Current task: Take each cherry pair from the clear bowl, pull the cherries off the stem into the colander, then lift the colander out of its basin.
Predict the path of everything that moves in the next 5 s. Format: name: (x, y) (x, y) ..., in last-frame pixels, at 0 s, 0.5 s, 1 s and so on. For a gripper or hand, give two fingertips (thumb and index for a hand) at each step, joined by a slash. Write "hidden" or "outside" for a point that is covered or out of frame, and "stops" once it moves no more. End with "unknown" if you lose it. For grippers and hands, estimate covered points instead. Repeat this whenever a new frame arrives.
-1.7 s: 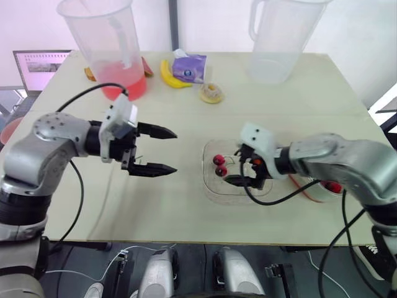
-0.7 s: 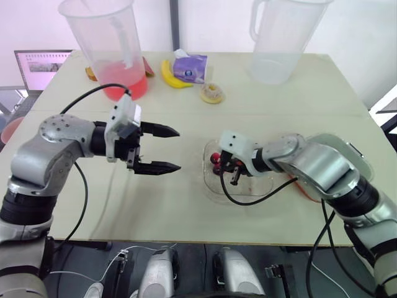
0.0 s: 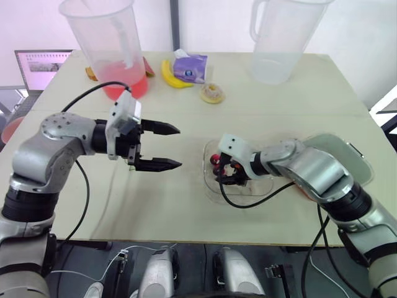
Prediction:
red cherry: (218, 170) (231, 164) (242, 160) (242, 161) (238, 162) (235, 164) (233, 164) (231, 164) (232, 163) (231, 164) (229, 159)
red cherry: (215, 160) (224, 153) (231, 151) (228, 160) (224, 162) (221, 162) (218, 160) (215, 160) (217, 161) (217, 162) (215, 158)
green forked cherry stem: (228, 160) (237, 150) (242, 142) (233, 146) (229, 148) (226, 149) (226, 149) (223, 148) (223, 148) (222, 149) (219, 145)
left gripper: (181, 132)/(182, 164) (184, 129)/(187, 160) (191, 124)/(196, 153) (211, 120)/(222, 136) (226, 131)/(235, 141) (232, 139)/(238, 143) (230, 141)/(232, 142) (228, 141)/(230, 142) (232, 138)/(237, 142) (232, 139)/(240, 144) (230, 136)/(236, 140)
right gripper: (219, 163)/(215, 179) (230, 158)/(230, 169) (239, 155)/(241, 162) (239, 156)/(238, 160) (234, 157)/(233, 161) (231, 159)/(230, 162) (230, 159)/(229, 162) (229, 158)/(228, 162) (229, 158)/(228, 162) (228, 158)/(227, 162) (229, 155)/(234, 166)

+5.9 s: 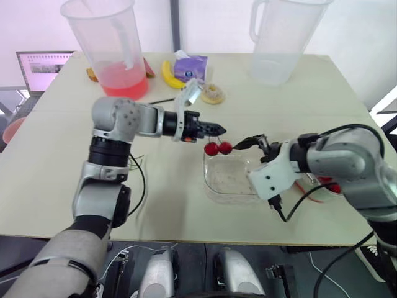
red cherry: (225, 148) (222, 138) (221, 137) (219, 138) (219, 141) (220, 142) (235, 145) (259, 148) (332, 157) (329, 170) (331, 173)
red cherry: (212, 149) (206, 139) (204, 139) (202, 140) (202, 142) (203, 143) (204, 143) (205, 144) (208, 145) stops
green forked cherry stem: (214, 135) (208, 126) (206, 127) (204, 129) (204, 130) (205, 132) (208, 132) (211, 133) (214, 134) stops
left gripper: (225, 130)/(226, 131) (221, 119)/(222, 121) (220, 119)/(221, 121) (218, 121)/(219, 123) (218, 123)/(219, 125) (220, 125)/(221, 128) (221, 126)/(222, 128) (221, 125)/(222, 127) (225, 126)/(225, 128) stops
right gripper: (232, 148)/(251, 174) (233, 137)/(227, 164) (227, 133)/(215, 151) (226, 136)/(219, 146) (223, 136)/(215, 153) (221, 135)/(211, 152) (236, 139)/(225, 150) (259, 143)/(249, 151) (332, 153)/(321, 158) (299, 142)/(277, 150) (227, 137)/(210, 156)

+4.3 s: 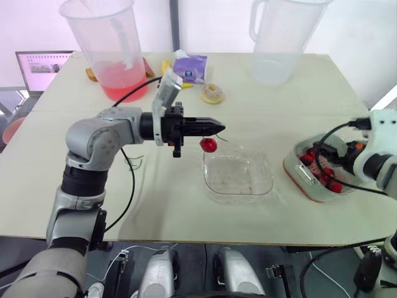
red cherry: (208, 145) (210, 144) (210, 143) (218, 156) (276, 148) (305, 158) (317, 169) stops
green forked cherry stem: (214, 134) (215, 133) (215, 133) (216, 133) (214, 134) (213, 137) (208, 140) (176, 136) (139, 157) (131, 159) (131, 157)
left gripper: (225, 126)/(225, 128) (226, 125)/(226, 127) (226, 124)/(228, 126) (228, 124)/(228, 126) (225, 124)/(226, 126) (223, 127)/(224, 129) (217, 131)/(218, 132) (183, 126)/(184, 128) (143, 145)/(144, 147) (143, 146)/(144, 156) (152, 142)/(153, 162)
right gripper: (340, 144)/(313, 145) (239, 138)/(222, 158) (210, 135)/(193, 151) (217, 151)/(207, 159) (276, 143)/(265, 148) (308, 151)/(296, 152) (326, 135)/(301, 139) (267, 143)/(252, 171) (256, 148)/(245, 179) (269, 149)/(255, 177) (287, 150)/(269, 174)

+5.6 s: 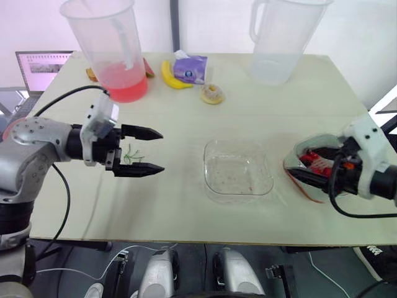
red cherry: (331, 173) (329, 173) (329, 172) (331, 168) (339, 155) (344, 155) (347, 151) (318, 114) (289, 115) (268, 125) (269, 125)
red cherry: (316, 171) (313, 171) (313, 171) (315, 166) (324, 154) (329, 154) (332, 150) (304, 115) (277, 116) (257, 127) (257, 126)
green colander: (328, 166) (328, 166) (328, 166) (331, 162) (340, 150) (344, 151) (348, 146) (317, 109) (287, 109) (264, 119) (263, 119)
left gripper: (164, 137)/(165, 169) (181, 140)/(181, 175) (185, 145)/(186, 181) (186, 147)/(186, 183) (188, 146)/(188, 181) (189, 147)/(189, 181) (190, 147)/(190, 181) (186, 134)/(195, 161) (179, 133)/(194, 156) (173, 135)/(192, 156) (175, 135)/(193, 156)
right gripper: (308, 151)/(286, 169) (313, 163)/(298, 180) (306, 164)/(298, 174) (306, 165)/(300, 171) (314, 155)/(308, 161) (317, 155)/(311, 161) (320, 151)/(314, 157) (292, 120)/(286, 125) (266, 119)/(261, 123) (248, 123)/(242, 129) (251, 117)/(239, 130)
human hand: outside outside (14, 122)/(19, 115) (8, 106)/(15, 102) (19, 116)/(28, 106) (22, 118)/(29, 112) (20, 120)/(27, 114) (20, 115)/(26, 110) (22, 114)/(27, 109) stops

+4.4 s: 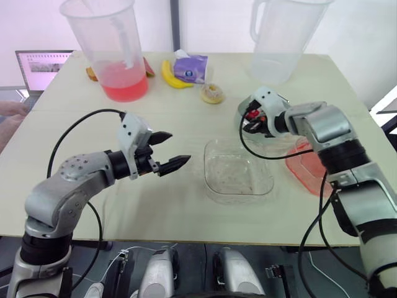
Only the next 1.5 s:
left gripper: (172, 135)/(192, 156) (175, 135)/(193, 156) (167, 138)/(181, 162) (126, 155)/(138, 177)
right gripper: (247, 125)/(243, 129) (250, 118)/(240, 130) (276, 124)/(257, 144) (325, 162)/(301, 183)
human hand: (24, 115)/(29, 109) (24, 114)/(29, 109) (32, 107)/(40, 97) (35, 105)/(44, 94)

